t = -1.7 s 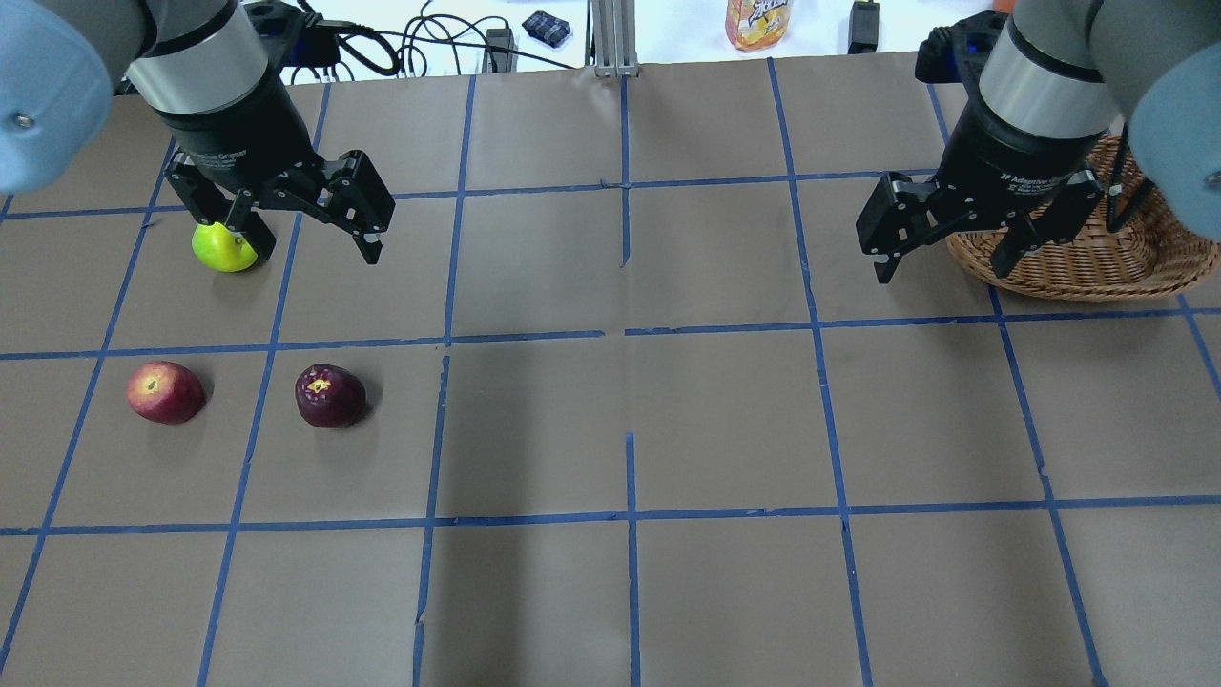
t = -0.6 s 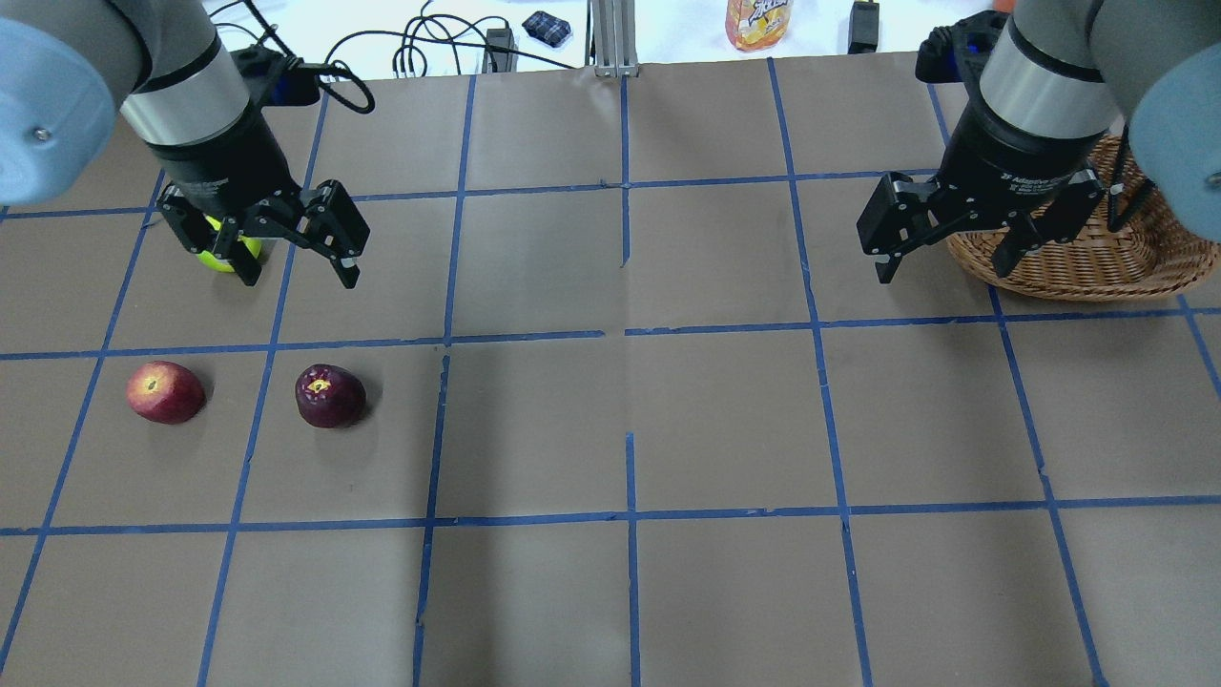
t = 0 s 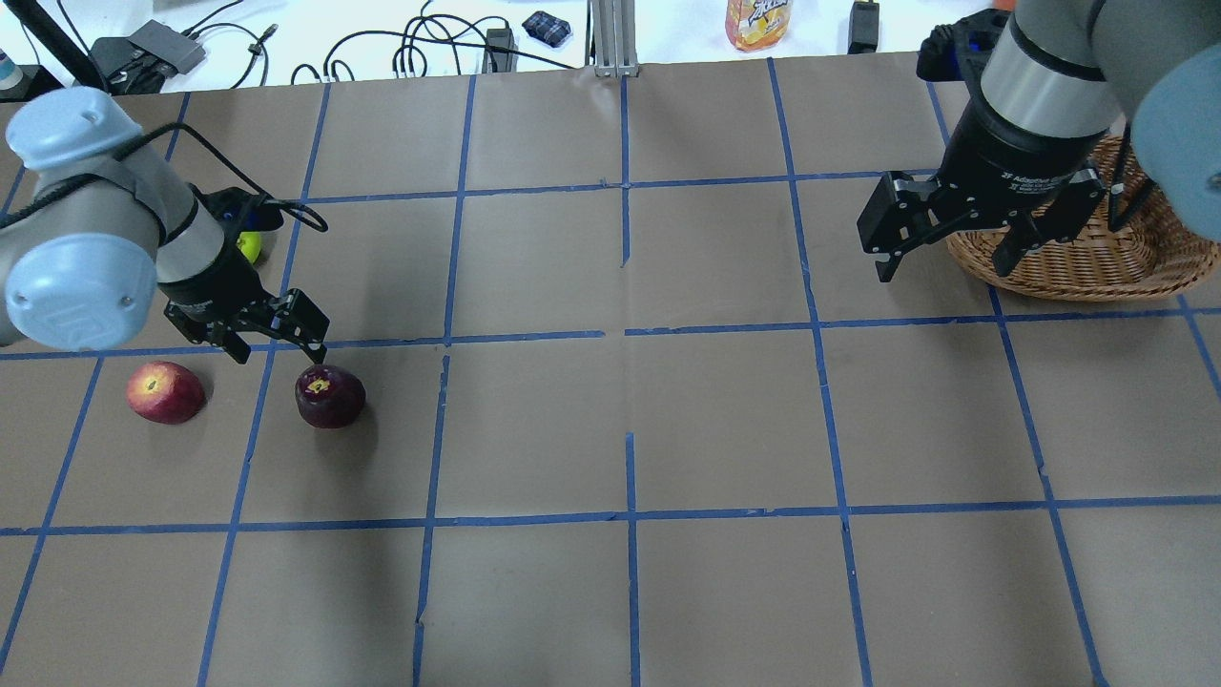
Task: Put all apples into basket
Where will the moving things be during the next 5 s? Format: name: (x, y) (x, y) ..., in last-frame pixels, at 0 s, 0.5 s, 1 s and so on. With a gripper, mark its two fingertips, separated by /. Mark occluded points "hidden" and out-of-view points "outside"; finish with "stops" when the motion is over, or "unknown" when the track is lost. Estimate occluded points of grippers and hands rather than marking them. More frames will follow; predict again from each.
dark red apple: (330, 395) (332, 396) (334, 397) (383, 394) (494, 387) (604, 381) (648, 345) (649, 340) stops
robot's left gripper: (250, 355)/(320, 355) (285, 376)/(349, 373) (300, 392)/(362, 389) (342, 379)/(395, 374) (517, 370)/(575, 356) (586, 377)/(644, 367) (561, 342)/(630, 331) (362, 281)/(435, 280) (159, 318)/(224, 329) (122, 354)/(177, 369) (125, 376)/(176, 389)
robot's right gripper: (884, 273)/(991, 269) (883, 274)/(990, 269) (883, 274)/(990, 269) (884, 274)/(990, 268) (885, 273)/(991, 268) (886, 272)/(992, 267) (883, 280)/(987, 276) (858, 292)/(956, 291) (773, 287)/(860, 320) (688, 246)/(755, 287) (663, 264)/(721, 303)

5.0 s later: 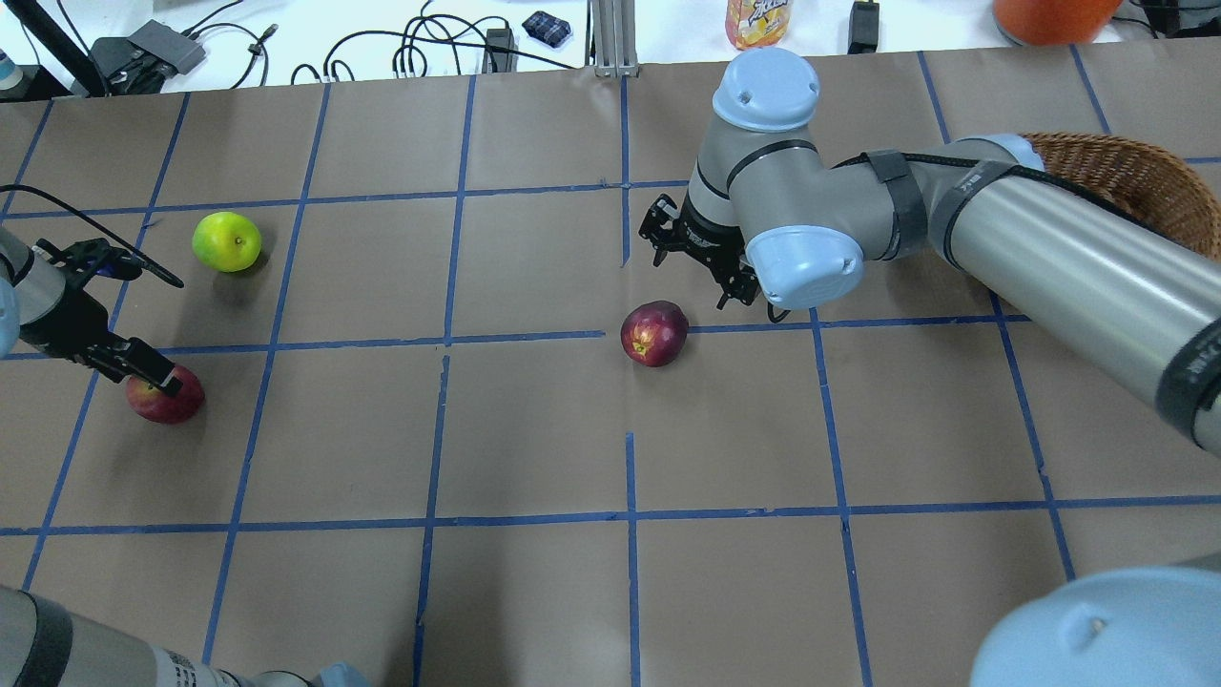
dark red apple: (653, 332) (653, 332) (656, 325) (660, 317) (664, 309) (831, 253) (1059, 219) (1162, 205) (1162, 205) (1159, 216) (1168, 216)
red apple: (166, 391) (166, 391) (244, 380) (336, 366) (427, 353) (530, 368) (609, 391) stops
robot's left gripper: (125, 376)/(176, 389) (139, 382)/(186, 393) (170, 340)/(212, 351) (307, 321)/(351, 323) (406, 351)/(456, 346) (509, 365)/(566, 360) (588, 386)/(647, 384) (518, 316)/(587, 308) (260, 234)/(326, 237) (182, 216)/(236, 226) (171, 220)/(216, 231)
robot's right gripper: (663, 264)/(721, 303) (648, 285)/(704, 322) (638, 303)/(693, 339) (640, 314)/(686, 344) (654, 284)/(703, 315) (814, 229)/(874, 251) (1036, 201)/(1107, 211) (1135, 183)/(1206, 183) (1124, 188)/(1192, 189) (1124, 185)/(1207, 185) (996, 172)/(1081, 183)

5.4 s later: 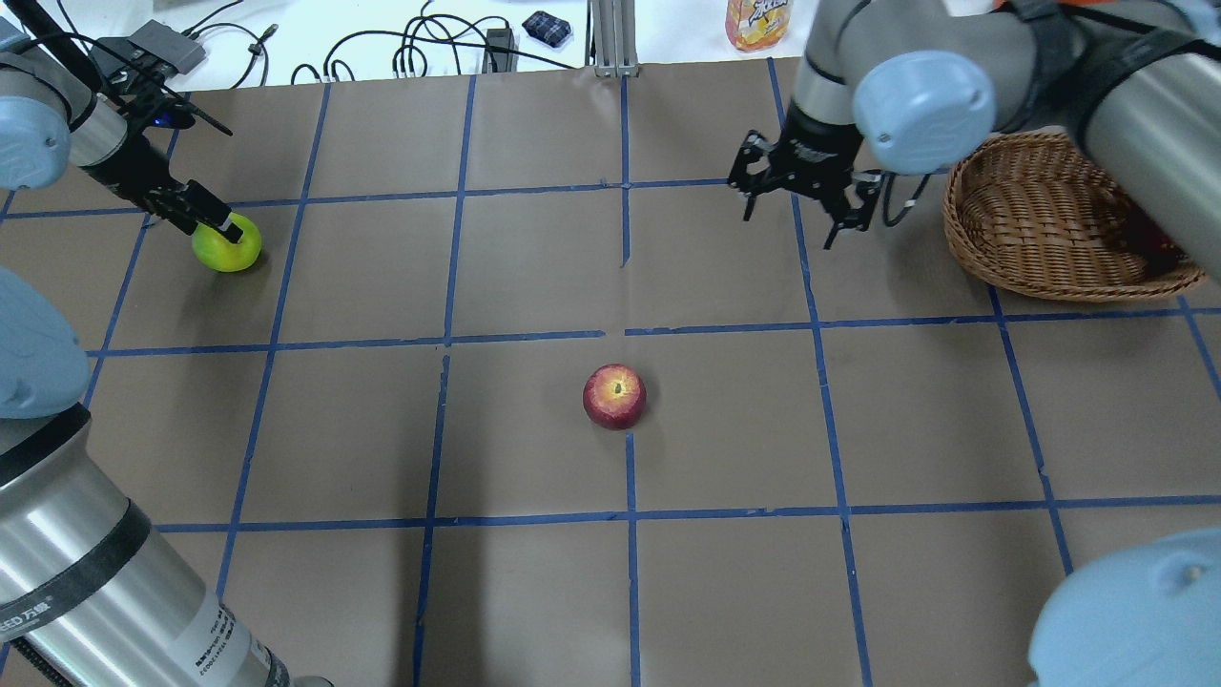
red apple: (614, 397) (614, 397) (614, 397) (612, 396) (609, 395) (638, 356) (795, 243) (963, 169) (1078, 153) (1106, 179) (1102, 197)
green apple: (227, 240) (228, 239) (229, 237) (285, 262) (341, 287) (394, 309) (465, 337) (552, 360) (616, 371) (634, 383) (637, 389)
robot's left gripper: (195, 229)/(236, 237) (201, 234)/(241, 241) (216, 237)/(249, 241) (278, 235)/(318, 231) (331, 290)/(376, 285) (372, 314)/(422, 309) (437, 343)/(491, 335) (533, 368)/(589, 356) (591, 376)/(646, 362) (610, 386)/(671, 370) (576, 334)/(645, 311)
robot's right gripper: (752, 220)/(825, 246) (634, 288)/(699, 317) (602, 337)/(663, 367) (595, 369)/(655, 398) (584, 392)/(638, 418) (609, 356)/(660, 380) (759, 238)/(816, 260) (946, 158)/(1011, 170) (1047, 150)/(1112, 155) (1079, 184)/(1139, 186) (1069, 205)/(1126, 206)

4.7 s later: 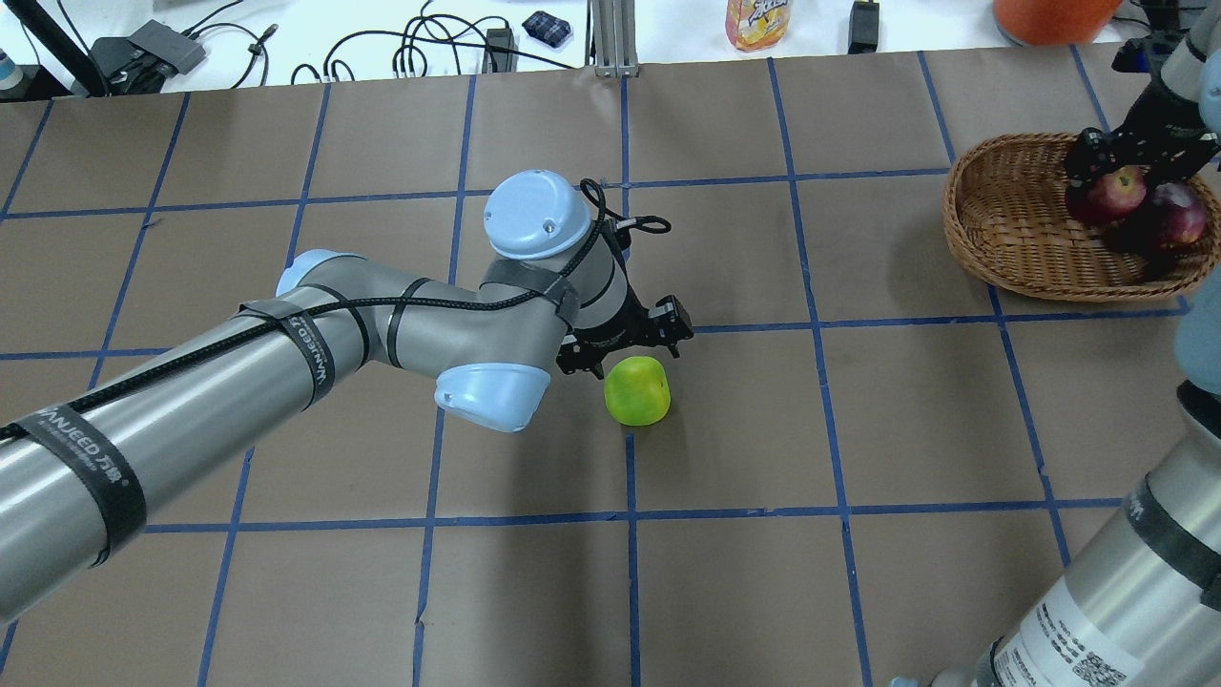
green apple: (637, 389) (637, 389) (637, 389) (637, 389) (637, 389) (637, 389) (637, 389) (637, 389) (637, 389) (641, 394) (650, 366)
robot's left gripper: (604, 371)/(672, 351) (538, 303)/(610, 284) (390, 251)/(473, 252) (269, 214)/(367, 214) (252, 240)/(351, 243) (242, 229)/(341, 233) (246, 239)/(344, 241) stops
robot's right gripper: (1076, 195)/(1134, 196) (1067, 202)/(1132, 203) (1033, 156)/(1109, 155) (836, 176)/(913, 189) (687, 257)/(755, 287) (644, 327)/(704, 365) (631, 348)/(689, 390) (624, 353)/(681, 396) (623, 365)/(679, 409) (618, 371)/(672, 416) (616, 372)/(665, 413)

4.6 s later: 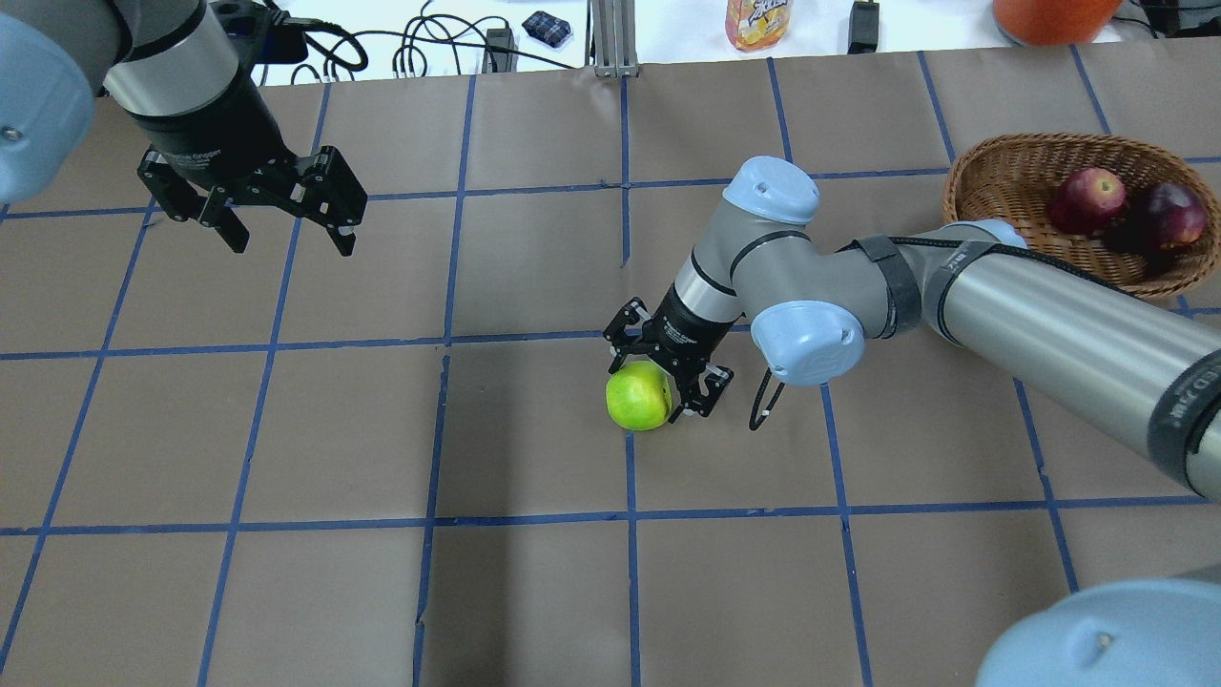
green apple: (641, 395) (651, 362) (662, 328) (745, 277) (923, 202) (1002, 199) (1027, 210) (1033, 218) (1029, 217) (1026, 206) (1025, 199)
robot's right gripper: (617, 373)/(672, 417) (615, 370)/(664, 412) (619, 344)/(667, 387) (713, 231)/(766, 275) (893, 188)/(961, 214) (979, 185)/(1051, 199) (998, 199)/(1068, 209) (1004, 209)/(1080, 218) (1016, 206)/(1099, 217) (1013, 185)/(1107, 206) (963, 199)/(1061, 233)

